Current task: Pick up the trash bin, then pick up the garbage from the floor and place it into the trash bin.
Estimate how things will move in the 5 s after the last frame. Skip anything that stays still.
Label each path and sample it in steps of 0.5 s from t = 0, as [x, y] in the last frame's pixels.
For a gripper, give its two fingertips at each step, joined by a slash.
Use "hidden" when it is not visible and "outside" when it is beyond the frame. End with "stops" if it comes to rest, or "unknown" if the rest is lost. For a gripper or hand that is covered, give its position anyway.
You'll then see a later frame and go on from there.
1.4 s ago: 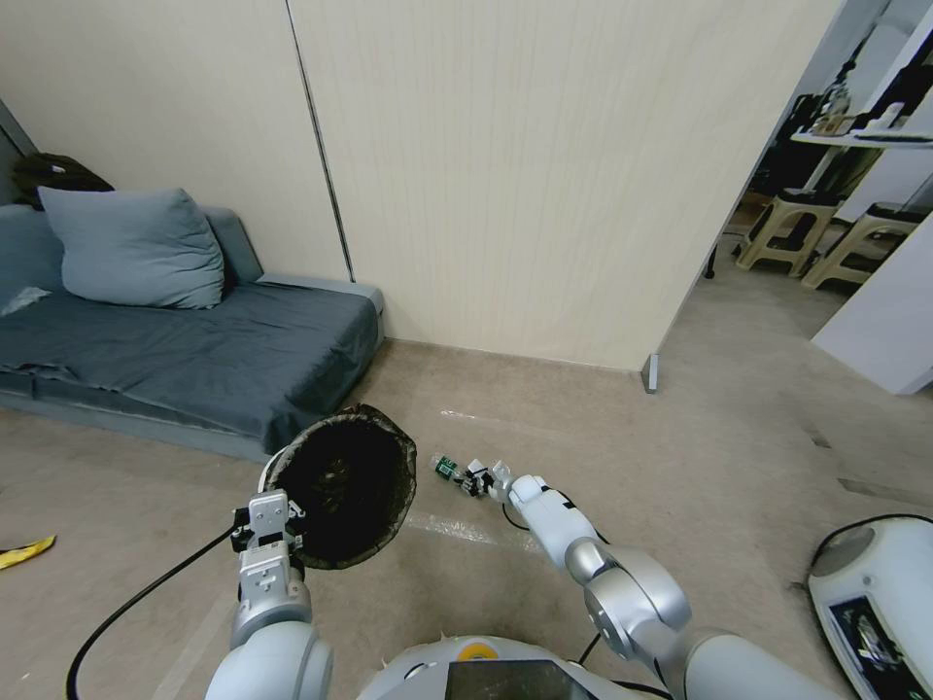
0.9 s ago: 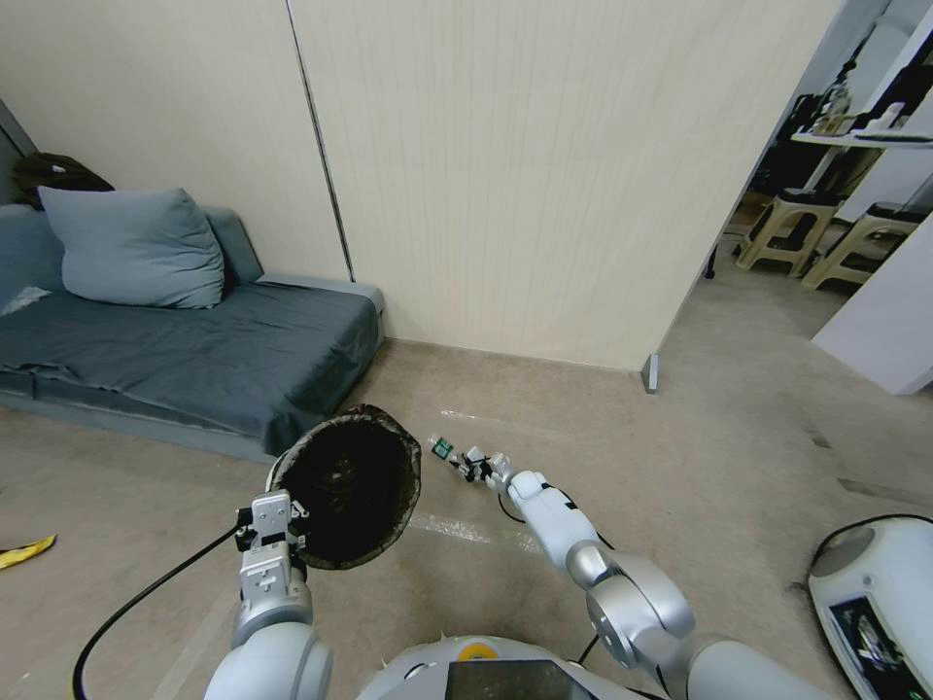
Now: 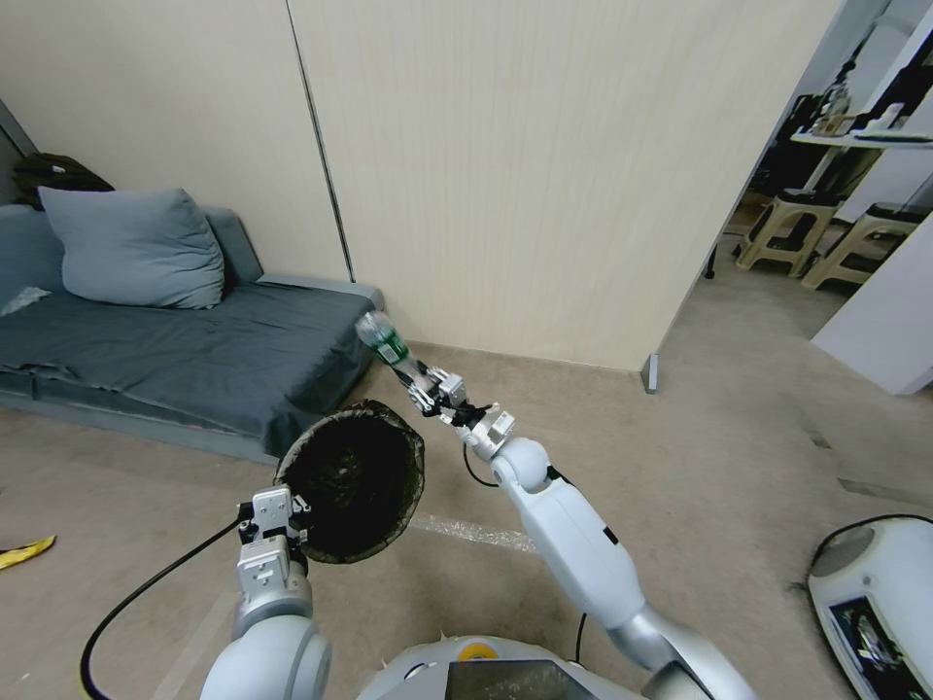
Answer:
trash bin with black liner: [350, 481] [354, 487] [358, 492] [360, 495] [362, 492] stops
plastic bottle with green label: [391, 350] [372, 392] [353, 434] [343, 463] [348, 472] [352, 482] [356, 490] stops
yellow snack wrapper: [17, 554] [17, 554] [17, 554] [17, 554] [17, 554] [17, 554] [17, 554] [17, 554] [17, 554] [25, 546] [38, 532]
robot's left gripper: [282, 480]/[282, 479] [295, 489]/[295, 489] [300, 498]/[300, 498] [296, 498]/[296, 498] [294, 495]/[294, 495] [298, 490]/[298, 490] stops
robot's right gripper: [398, 358]/[388, 366] [332, 424]/[320, 437] [341, 466]/[332, 479] [362, 469]/[353, 482] [368, 471]/[347, 502] [375, 465]/[341, 521] [383, 418]/[338, 478] [500, 372]/[440, 411] [571, 414]/[510, 431] [579, 438]/[522, 447] [579, 439]/[524, 444]

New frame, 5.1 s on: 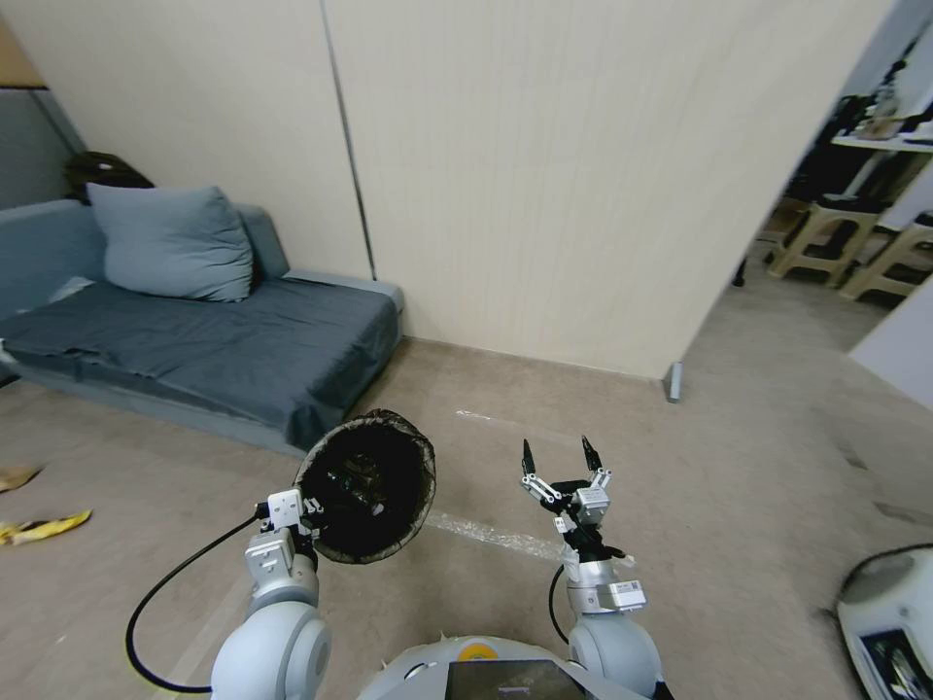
trash bin with black liner: [364, 487] [363, 486] [362, 486] [361, 486] [360, 487] [359, 483] [359, 476] [358, 470] [352, 473] stops
plastic bottle with green label: [354, 490] [354, 490] [354, 490] [353, 490] [351, 490] [350, 486] [350, 478] [349, 471] [342, 477] stops
yellow snack wrapper: [41, 529] [141, 472] [241, 415] [329, 380] [408, 360] [446, 357] [453, 356] [454, 358] [454, 371] [454, 388] [454, 409]
brown paper bag: [9, 478] [116, 427] [224, 375] [318, 343] [404, 324] [443, 321] [450, 321] [451, 323] [452, 332] [451, 344] [451, 359]
robot's left gripper: [303, 486]/[303, 485] [302, 486]/[302, 486] [300, 486]/[300, 486] [298, 486]/[298, 486] [297, 487]/[297, 487] [295, 487]/[296, 487] [295, 478]/[296, 478] [294, 471]/[295, 471] [287, 476]/[287, 476] stops
robot's right gripper: [578, 437]/[523, 442] [576, 433]/[519, 440] [573, 431]/[516, 438] [573, 427]/[516, 436] [569, 429]/[513, 439] [560, 433]/[504, 443] stops

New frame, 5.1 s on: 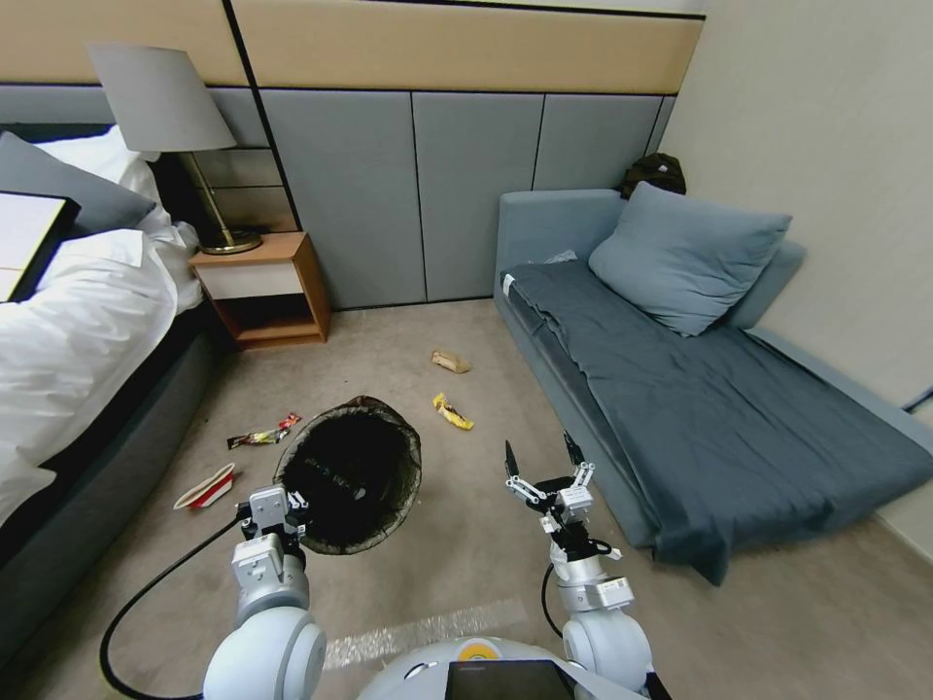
trash bin with black liner: [348, 475] [348, 475] [347, 475] [347, 475] [344, 473] [338, 469] stops
plastic bottle with green label: [338, 480] [338, 480] [337, 480] [337, 480] [333, 477] [328, 473] [322, 469] stops
yellow snack wrapper: [453, 413] [453, 438] [452, 463] [453, 493] [453, 509] [453, 513] stops
brown paper bag: [450, 362] [450, 378] [449, 394] [450, 414] [450, 425] stops
robot's left gripper: [283, 477]/[283, 477] [283, 477]/[283, 477] [283, 477]/[283, 477] [283, 477]/[283, 477] [283, 477]/[283, 477] [280, 475]/[280, 475] [265, 468]/[265, 468] stops
robot's right gripper: [560, 433]/[505, 445] [558, 434]/[503, 446] [558, 434]/[503, 446] [557, 435]/[503, 447] [553, 432]/[498, 447] [548, 428]/[493, 445] [521, 432]/[477, 447] [481, 467]/[446, 485] [472, 498]/[443, 523] [465, 508]/[439, 533] [471, 513]/[448, 536]

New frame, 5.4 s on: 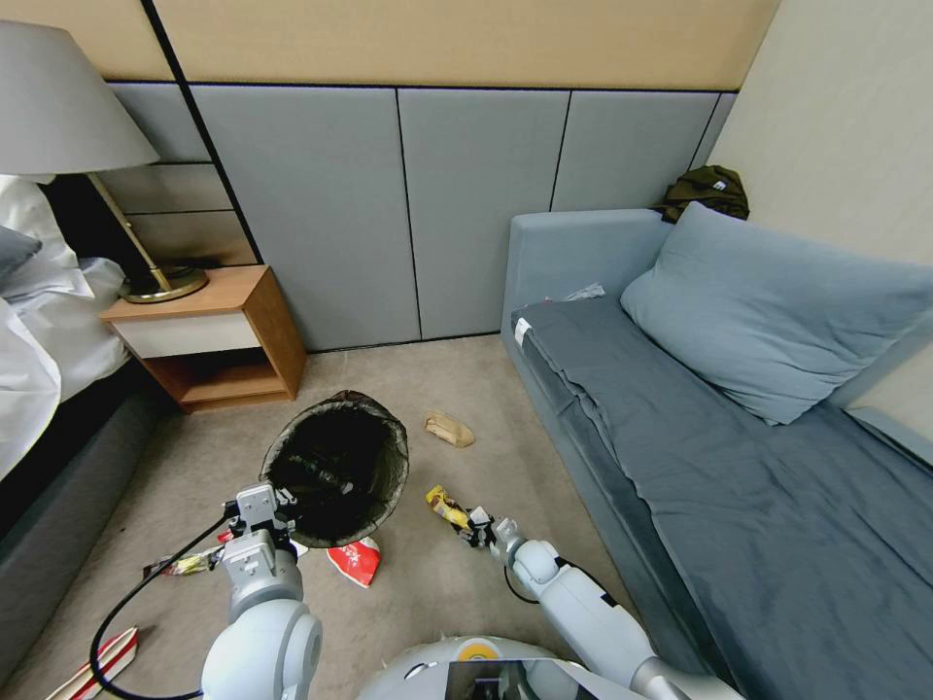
trash bin with black liner: [334, 470] [334, 470] [337, 471] [346, 477] stops
plastic bottle with green label: [321, 473] [321, 473] [324, 475] [334, 482] stops
yellow snack wrapper: [452, 513] [455, 505] [454, 468] [425, 391] [356, 381] [334, 430] [348, 444] [358, 447] [362, 475] [366, 492] [366, 490]
robot's left gripper: [269, 475]/[269, 474] [269, 474]/[269, 474] [270, 474]/[270, 474] [283, 481]/[284, 481] stops
robot's right gripper: [464, 514]/[451, 527] [458, 517]/[458, 517] [458, 499]/[458, 499] [442, 390]/[442, 390] [346, 421]/[346, 421] [344, 464]/[344, 464] [361, 465]/[361, 466] [368, 469]/[364, 474] [382, 459]/[354, 491] [388, 456]/[349, 502] [410, 412]/[362, 457]

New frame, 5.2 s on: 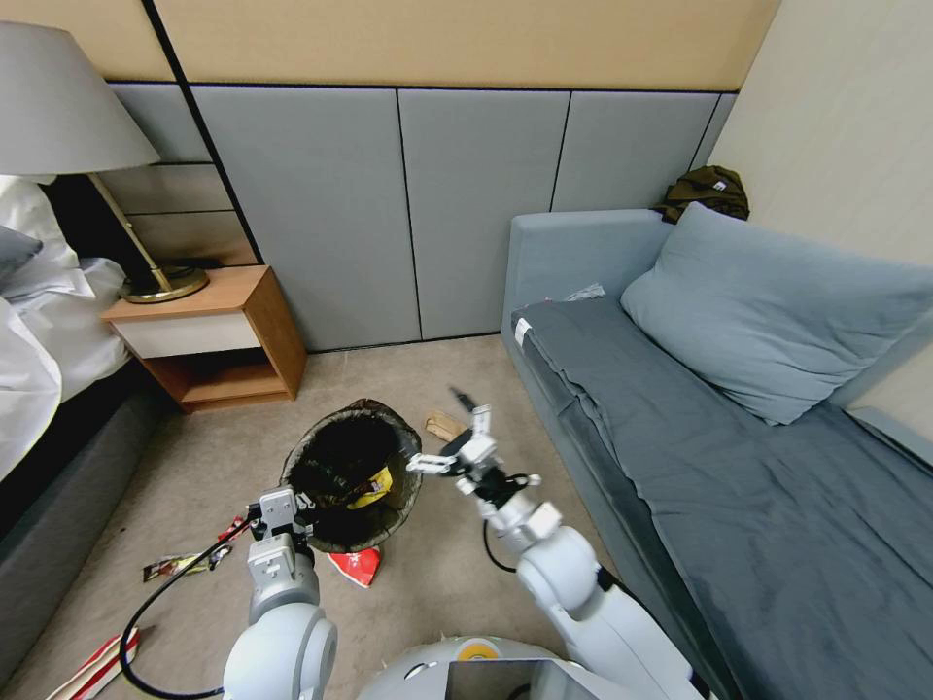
plastic bottle with green label: [337, 477] [335, 475] [334, 473] [332, 473] [331, 473] [330, 472] [327, 471] stops
brown paper bag: [450, 430] [450, 430] [450, 430] [450, 434] [449, 453] [449, 475] [450, 480] stops
robot's left gripper: [289, 478]/[289, 478] [290, 476]/[290, 476] [287, 474]/[288, 474] [285, 474]/[285, 474] [284, 474]/[284, 474] [283, 474]/[283, 474] [283, 474]/[283, 474] [276, 473]/[277, 473] stops
robot's right gripper: [453, 387]/[399, 423] [529, 408]/[471, 430] [538, 435]/[481, 453] [536, 431]/[480, 450] [535, 428]/[479, 447] [532, 428]/[477, 447] [522, 423]/[466, 447] [506, 421]/[460, 443] [487, 424]/[453, 447] [470, 457]/[443, 481] [457, 480]/[435, 510]

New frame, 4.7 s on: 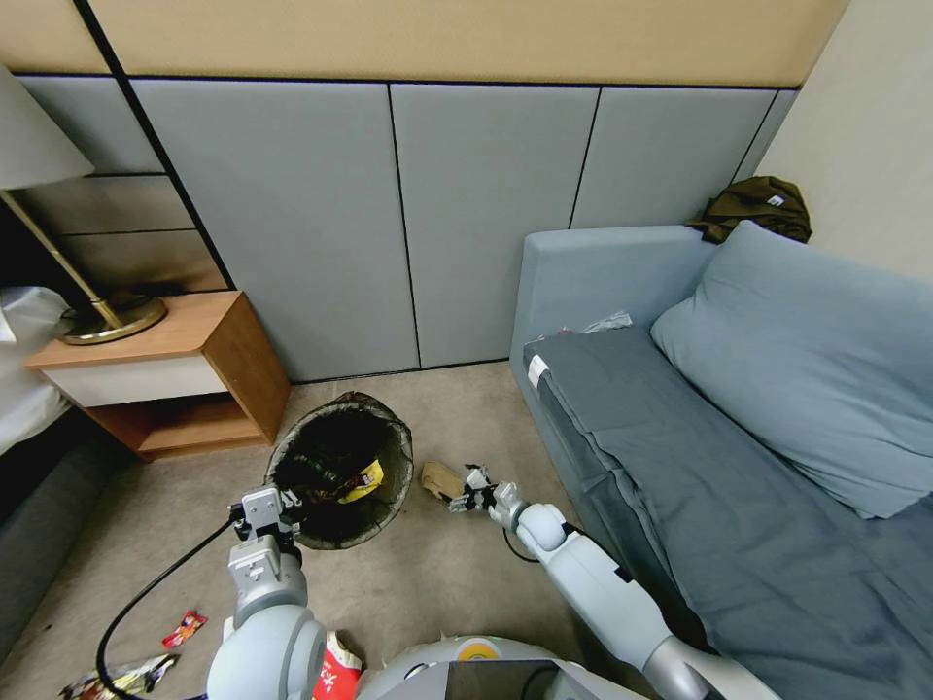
brown paper bag: [450, 486] [450, 486] [450, 486] [450, 484] [448, 485] [448, 481] [423, 422] [379, 330] [347, 397] [318, 459] [332, 478]
robot's right gripper: [465, 465]/[440, 492] [462, 484]/[441, 512] [475, 483]/[455, 509] [466, 481]/[454, 497] [461, 486]/[460, 488] [463, 485]/[463, 485] [459, 439]/[459, 439] [412, 350]/[411, 350] [359, 418]/[359, 418] [364, 469]/[363, 469] [379, 468]/[379, 469]

